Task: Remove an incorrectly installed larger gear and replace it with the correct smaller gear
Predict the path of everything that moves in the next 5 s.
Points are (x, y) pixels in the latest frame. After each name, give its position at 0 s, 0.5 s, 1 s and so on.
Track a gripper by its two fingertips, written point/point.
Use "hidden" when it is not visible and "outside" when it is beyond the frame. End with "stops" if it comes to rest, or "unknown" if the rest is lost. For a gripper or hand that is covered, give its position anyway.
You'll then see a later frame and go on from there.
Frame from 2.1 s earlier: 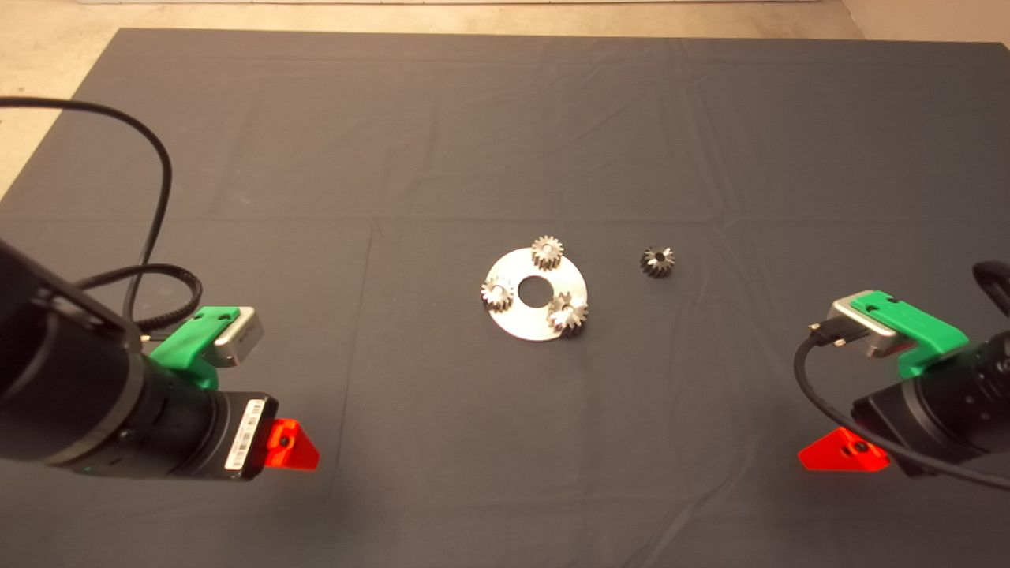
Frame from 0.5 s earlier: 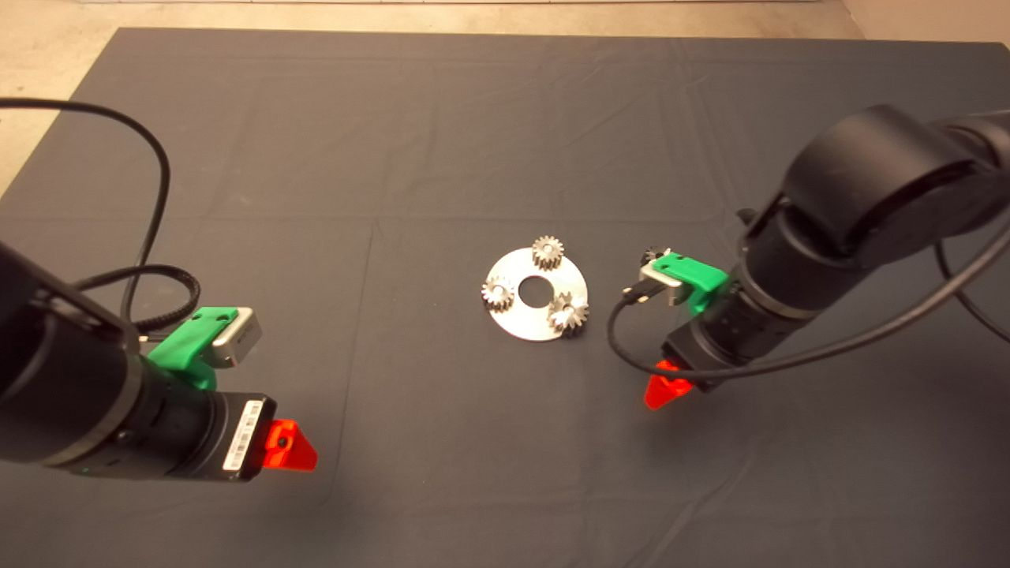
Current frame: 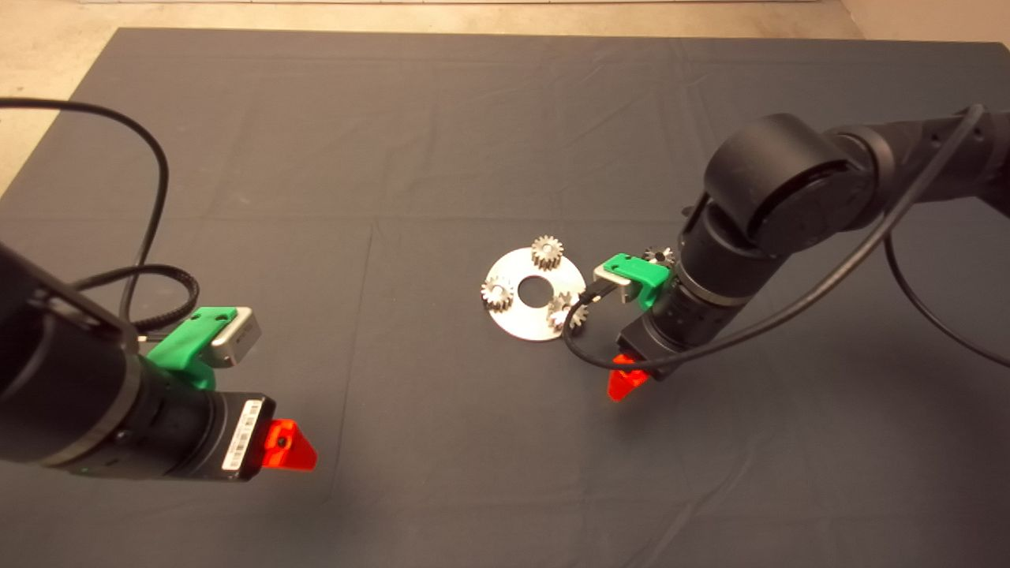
robot's right gripper: (615, 393)/(668, 348) (591, 377)/(637, 328) (583, 363)/(627, 314) (576, 352)/(620, 303) (572, 346)/(615, 298) (555, 339)/(598, 291) (552, 343)/(595, 296) (553, 337)/(594, 295) (556, 334)/(592, 296) (557, 336)/(590, 301) (558, 338)/(589, 305)

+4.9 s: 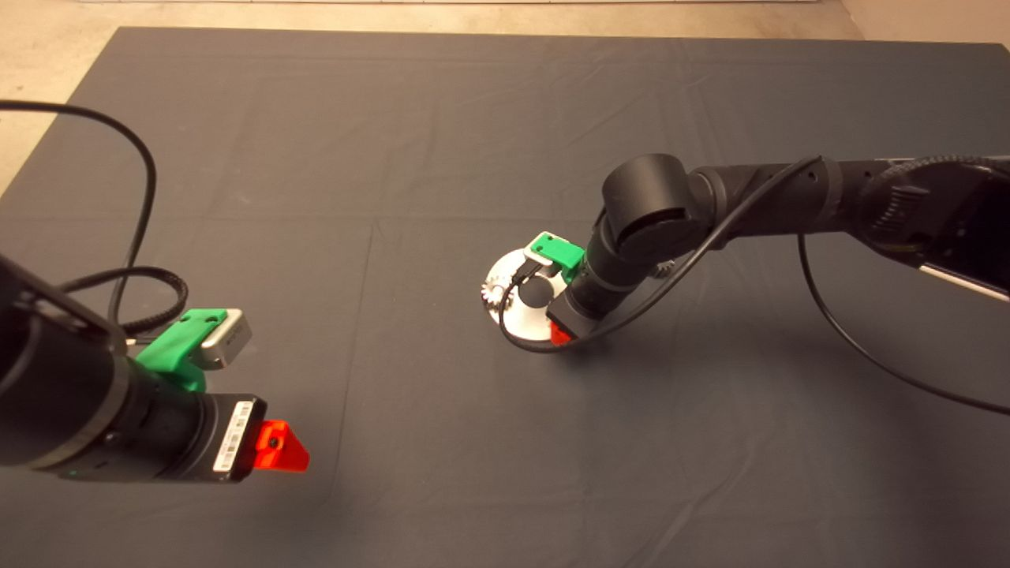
robot's right gripper: (557, 339)/(589, 305) (557, 338)/(588, 306) (557, 335)/(585, 304) (559, 329)/(583, 303) (557, 328)/(580, 302) (553, 326)/(575, 302) (553, 325)/(574, 302) (554, 325)/(574, 302) (554, 324)/(574, 303) (554, 324)/(574, 302) (555, 312)/(575, 290)

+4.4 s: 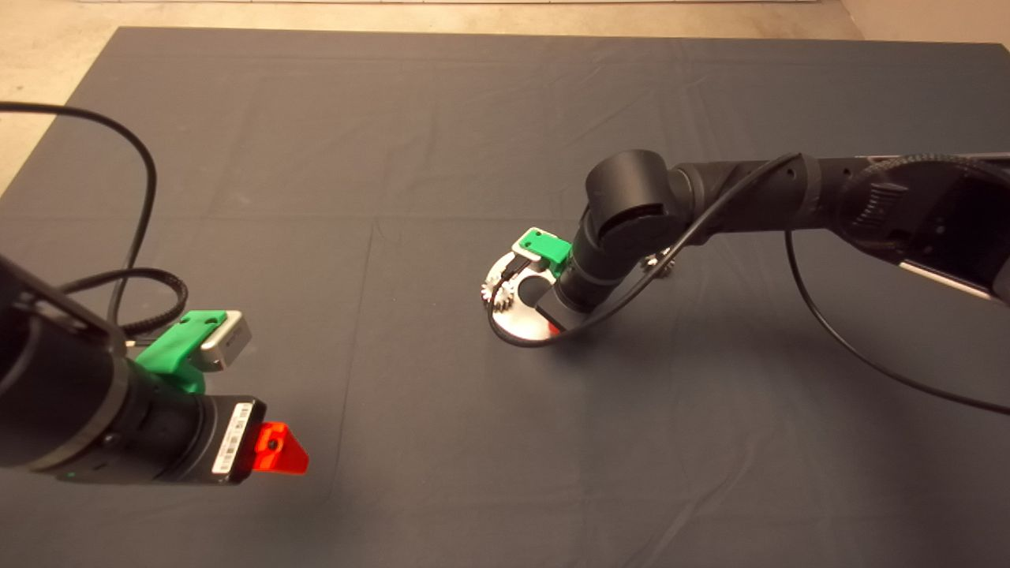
large steel gear: hidden hidden hidden hidden hidden (651, 312) (665, 329) (676, 344) stops
robot's right gripper: (554, 324)/(574, 303) (555, 316)/(574, 294) (552, 305)/(572, 281) (586, 305)/(607, 281) (608, 307)/(629, 283) (651, 326)/(672, 303) (668, 349)/(689, 327) (673, 359)/(694, 338) stops

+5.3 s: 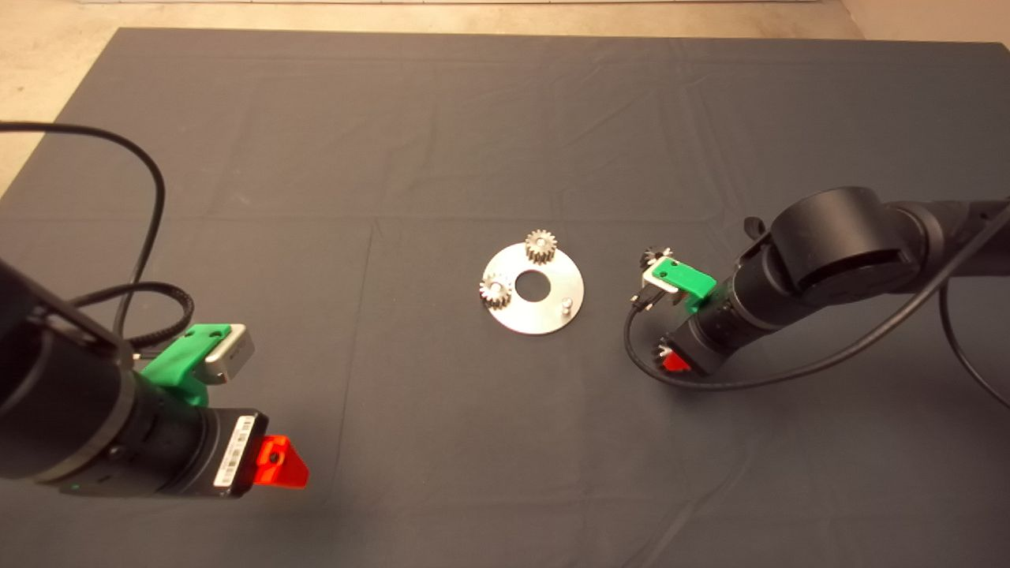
robot's right gripper: (671, 364)/(694, 340) (668, 366)/(695, 338) (666, 366)/(699, 333) (670, 348)/(707, 313) (683, 324)/(724, 295) (690, 308)/(734, 284) (687, 294)/(732, 274) (656, 286)/(700, 266) (657, 276)/(701, 260) (647, 271)/(690, 255) (637, 268)/(680, 253)

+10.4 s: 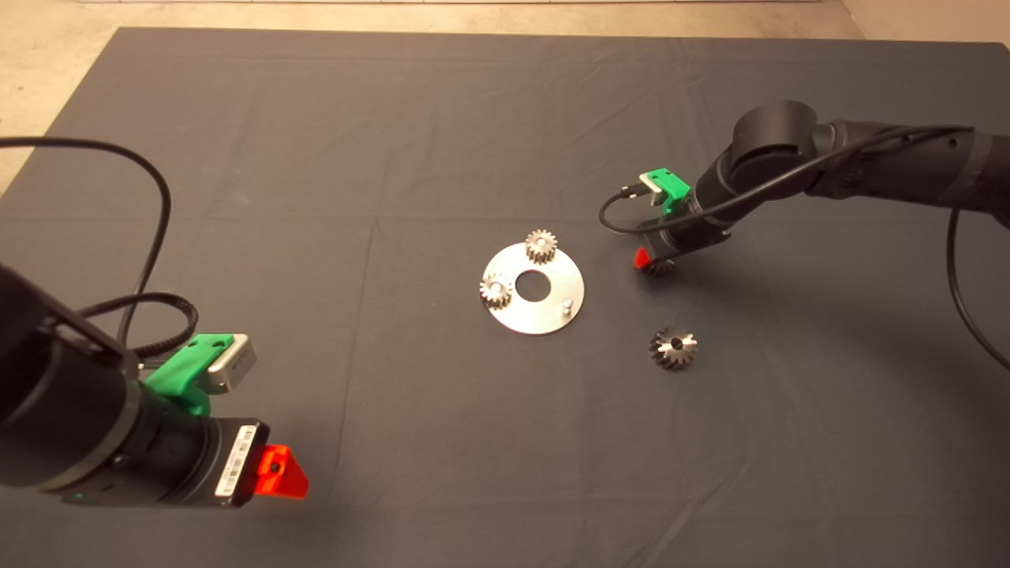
small steel gear: (658, 260) (656, 259) (654, 255) (652, 245) (650, 236) hidden hidden hidden hidden hidden hidden
robot's right gripper: (639, 264)/(665, 256) (641, 267)/(665, 260) (642, 267)/(665, 260) (643, 267)/(665, 260) (644, 229)/(666, 219) (606, 249)/(628, 235) (589, 256)/(611, 242) (572, 265)/(594, 250) (572, 273)/(594, 258) (572, 288)/(593, 273) (571, 297)/(593, 282)

